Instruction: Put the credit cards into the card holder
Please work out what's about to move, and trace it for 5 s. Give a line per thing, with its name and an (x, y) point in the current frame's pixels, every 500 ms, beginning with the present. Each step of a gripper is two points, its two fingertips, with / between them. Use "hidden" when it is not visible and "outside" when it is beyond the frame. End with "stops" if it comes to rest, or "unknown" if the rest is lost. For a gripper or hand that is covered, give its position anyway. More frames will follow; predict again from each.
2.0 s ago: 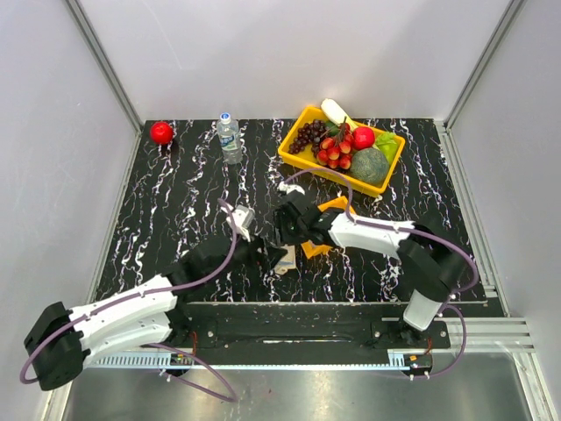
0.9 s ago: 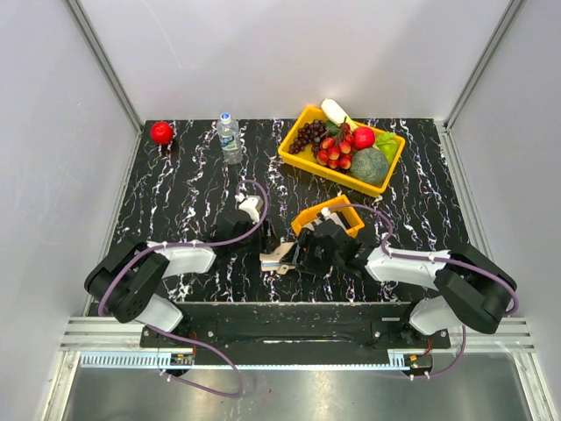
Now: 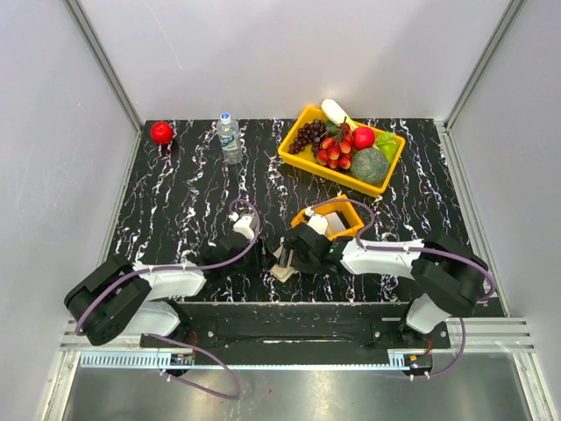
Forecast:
beige card holder: (283, 264) (274, 264) (266, 264) stops
robot's left gripper: (267, 259)/(277, 260) (257, 269)/(267, 269) (255, 275)/(266, 274) (242, 273)/(259, 271) (248, 269)/(260, 267) (251, 267)/(262, 266) stops
robot's right gripper: (280, 261)/(300, 265) (267, 260)/(288, 260) (257, 256)/(277, 252) (267, 245)/(286, 240) (272, 251)/(284, 248) (272, 252)/(282, 249) (277, 253)/(280, 252) stops

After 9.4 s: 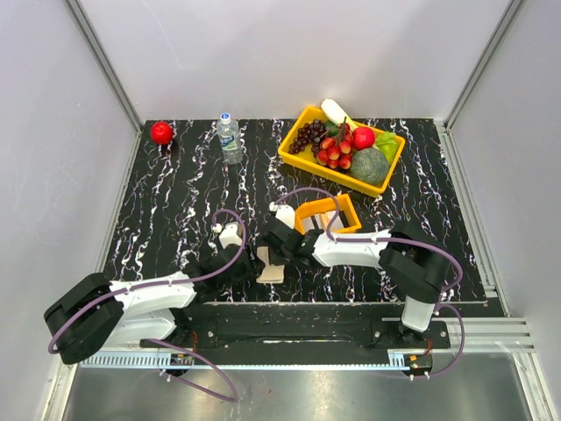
robot's right gripper: (272, 256)/(272, 256) (283, 254)/(283, 254) (278, 252)/(287, 250) (280, 257)/(287, 256) (278, 259)/(285, 257) (280, 259)/(286, 258) stops

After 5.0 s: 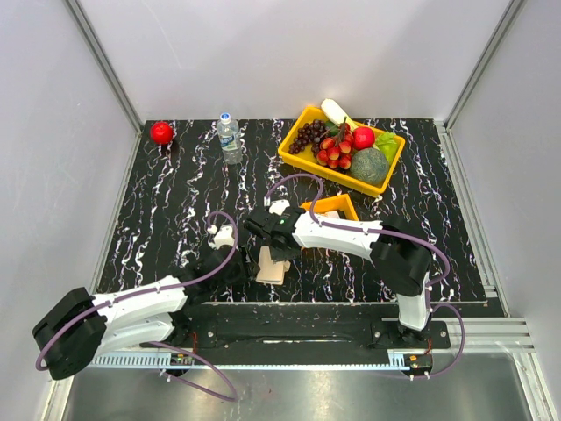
robot's right gripper: (284, 258)/(285, 257) (281, 256)/(284, 255) (283, 257)/(285, 257) (282, 256)/(285, 256) (281, 256)/(285, 255) (281, 257)/(284, 256) (281, 257)/(284, 256) (281, 257)/(284, 256) (282, 257)/(282, 257) (280, 256)/(280, 256) (274, 254)/(274, 254)

